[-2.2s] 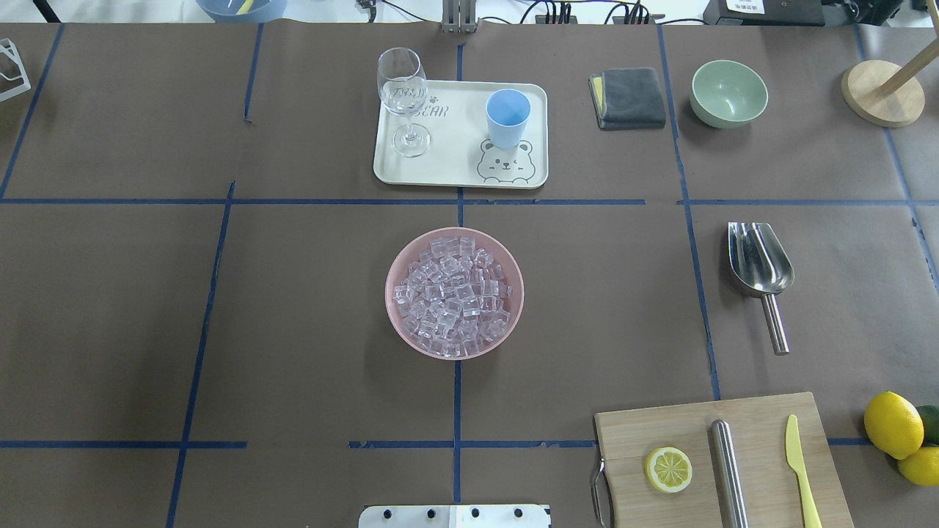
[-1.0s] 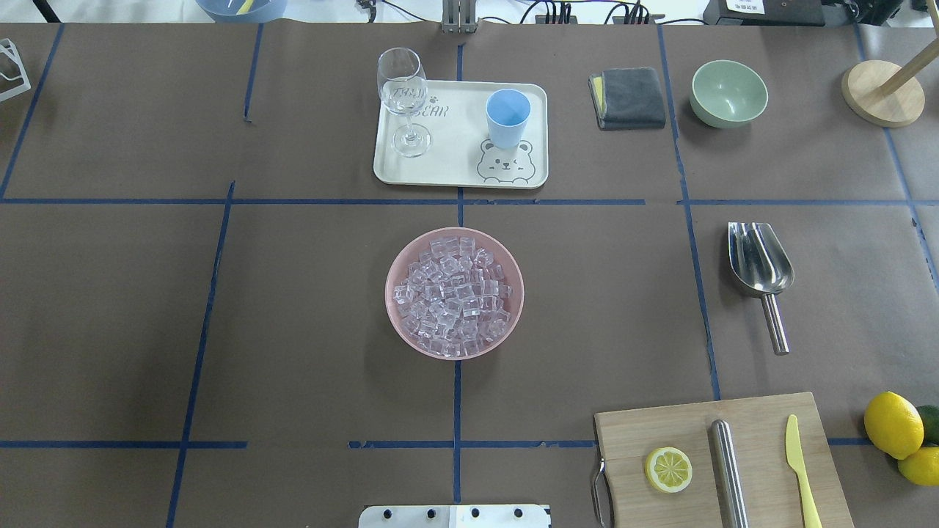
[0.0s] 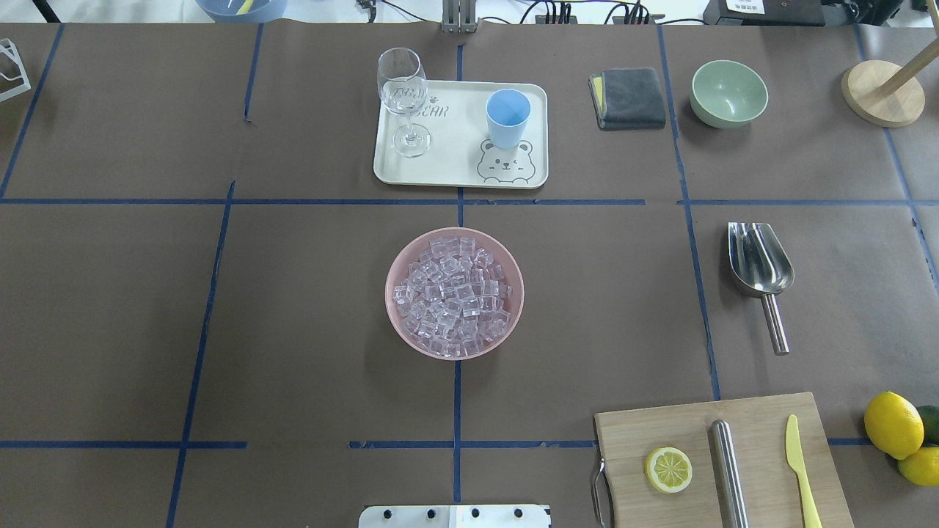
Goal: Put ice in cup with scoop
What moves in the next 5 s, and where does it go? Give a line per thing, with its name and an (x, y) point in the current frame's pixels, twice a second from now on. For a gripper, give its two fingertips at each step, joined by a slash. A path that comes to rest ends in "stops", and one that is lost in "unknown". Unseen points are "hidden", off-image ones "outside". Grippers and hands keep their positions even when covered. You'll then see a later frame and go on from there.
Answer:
metal scoop: (761, 276) (761, 276) (761, 276) (761, 276) (761, 276) (761, 276) (761, 276) (761, 276) (760, 276) (754, 274) (737, 264)
robot's left gripper: outside (96, 190)/(99, 236) (262, 219)/(260, 270) (354, 275)/(353, 327) (373, 282)/(372, 335) (373, 278)/(373, 331) (370, 271)/(372, 324) stops
robot's right gripper: outside (936, 203)/outside (897, 210)/outside (847, 237)/(887, 232) (799, 261)/(842, 258) (775, 295)/(824, 296) (755, 329)/(808, 330) (742, 341)/(796, 341) (744, 344)/(787, 343) (755, 343)/(768, 342) (754, 336)/(766, 334)

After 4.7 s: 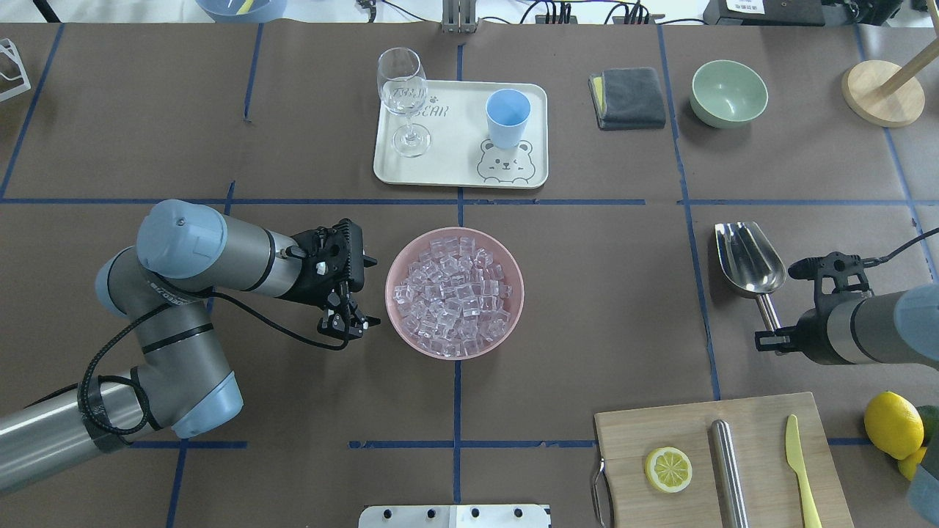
metal scoop: (751, 273) (731, 260) (679, 246) (587, 238) (539, 246) (534, 262) hidden hidden hidden hidden hidden
robot's right gripper: (756, 343)/(768, 342) (754, 330)/(766, 328) (706, 325)/(716, 320) (619, 306)/(631, 300) (595, 318)/(606, 308) (617, 318)/(626, 304) (599, 300)/(607, 285) (599, 281)/(604, 265) (605, 294)/(608, 278) (596, 303)/(601, 288) (578, 323)/(584, 308)

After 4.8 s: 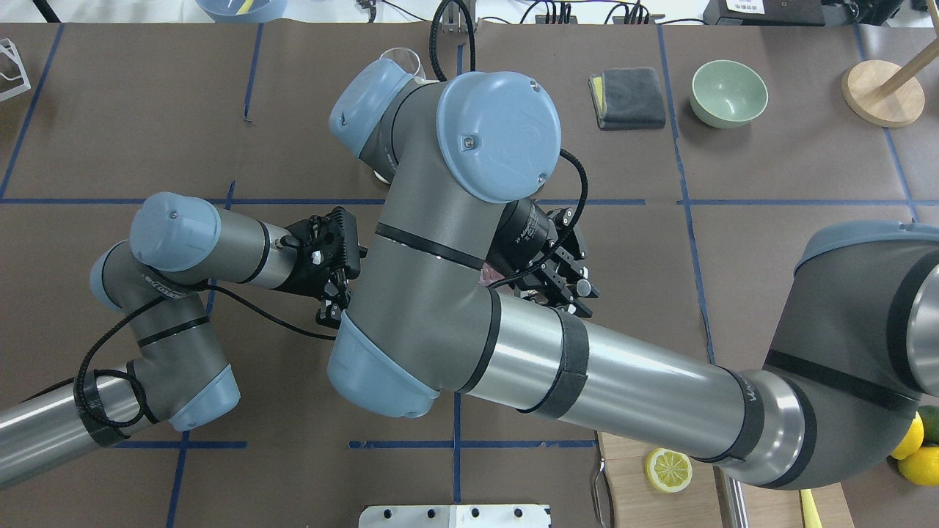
robot's left gripper: (366, 261)/(370, 313) (365, 260)/(369, 313) (365, 259)/(369, 312) (363, 255)/(368, 307) (361, 250)/(366, 303) (360, 248)/(366, 300) (361, 246)/(366, 298) (362, 244)/(367, 297) (359, 238)/(365, 291) stops
robot's right gripper: (586, 315)/(592, 300) (567, 328)/(573, 313) (577, 336)/(583, 323) (585, 340)/(591, 327) (589, 345)/(594, 332) (588, 345)/(593, 332) (596, 352)/(600, 339) (583, 359)/(588, 346) (568, 359)/(572, 346) (563, 362)/(568, 350) (561, 362)/(566, 351)

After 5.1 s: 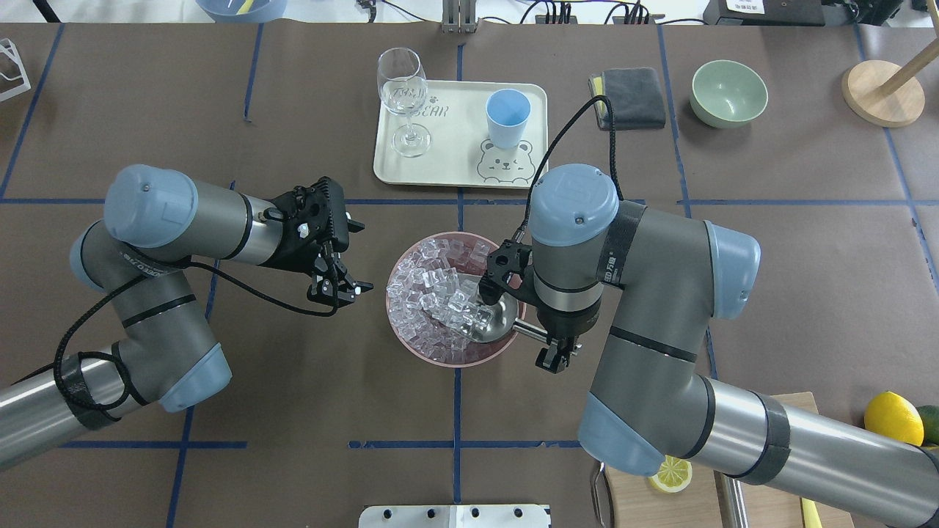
metal scoop: (486, 312) (484, 313) (482, 314) (483, 311) (489, 303) (491, 284) (499, 246) (514, 185) (532, 134) (551, 118) (546, 118)
small pile of clear ice cubes: (452, 302) (450, 303) (448, 305) (454, 302) (465, 296) (468, 276) (478, 238) (497, 176) (518, 125) (538, 108) (533, 109)
robot's right gripper: (560, 363)/(566, 351) (553, 366)/(558, 354) (550, 367)/(555, 355) (561, 364)/(566, 351) (568, 359)/(573, 347) (567, 350)/(574, 338) (567, 320)/(575, 309) (572, 259)/(581, 251) (578, 207)/(588, 201) (590, 191)/(601, 186) (587, 190)/(598, 184)

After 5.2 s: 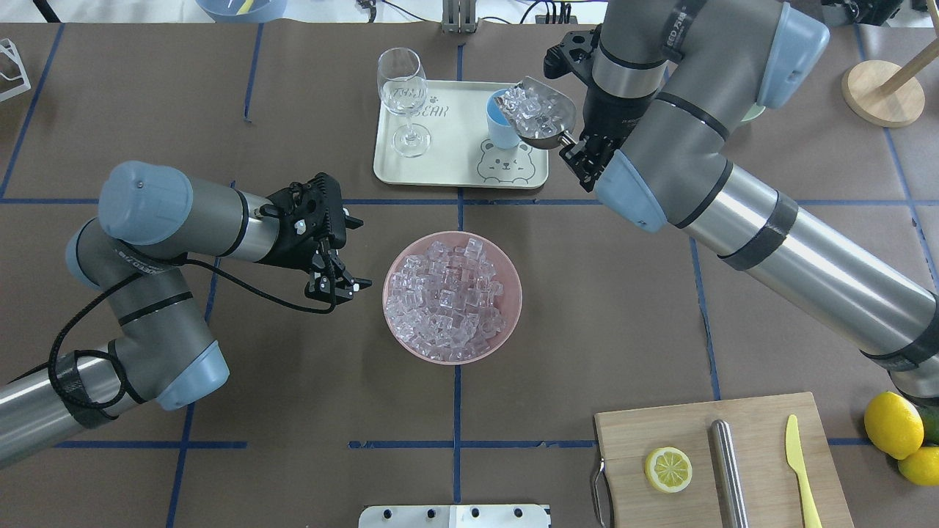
metal scoop: (543, 119) (537, 120) (538, 123) hidden hidden hidden hidden hidden (637, 144) (703, 162) (734, 200)
small pile of clear ice cubes: (531, 110) (525, 112) (525, 116) hidden hidden hidden (508, 113) stops
robot's left gripper: (357, 231)/(363, 285) (358, 231)/(364, 286) (358, 232)/(364, 286) (358, 232)/(364, 286) (358, 232)/(364, 286) (358, 232)/(364, 286) (358, 232)/(364, 286) (358, 232)/(364, 286) (346, 221)/(352, 275) (317, 200)/(323, 252) (274, 176)/(284, 225)
robot's right gripper: (585, 189)/(596, 183) (581, 186)/(592, 180) (588, 187)/(599, 181) (583, 179)/(594, 173) (586, 173)/(597, 166) (592, 167)/(603, 160) (597, 164)/(608, 157) (619, 178)/(630, 170) (691, 218)/(703, 211) (725, 246)/(738, 243) (729, 282)/(743, 283)

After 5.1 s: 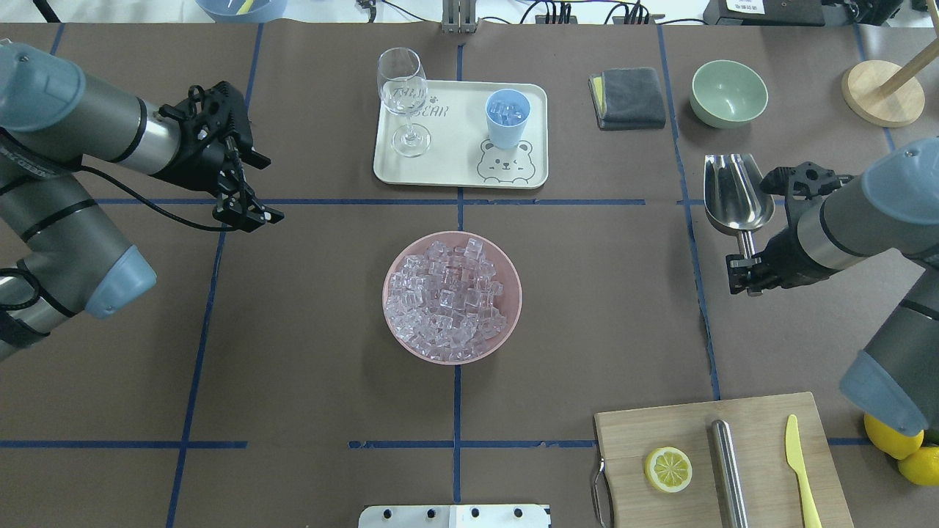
metal scoop: (738, 205) (751, 248) (755, 259) (757, 266) (760, 273) (757, 280) stops
robot's left gripper: (267, 172)/(277, 220) (192, 146)/(210, 193) (156, 151)/(177, 198) (154, 151)/(174, 198) (154, 149)/(174, 197) (145, 139)/(167, 187) (142, 134)/(164, 183) (140, 135)/(163, 184) (124, 140)/(149, 186) (12, 140)/(51, 178) outside
robot's right gripper: (731, 289)/(744, 290) (748, 330)/(762, 331) (750, 344)/(763, 344) (751, 344)/(764, 344) (760, 354)/(772, 353) (757, 360)/(769, 360) (752, 361)/(765, 361) (740, 359)/(772, 359) (749, 326)/(804, 329) (814, 280)/(870, 284) (908, 248)/outside

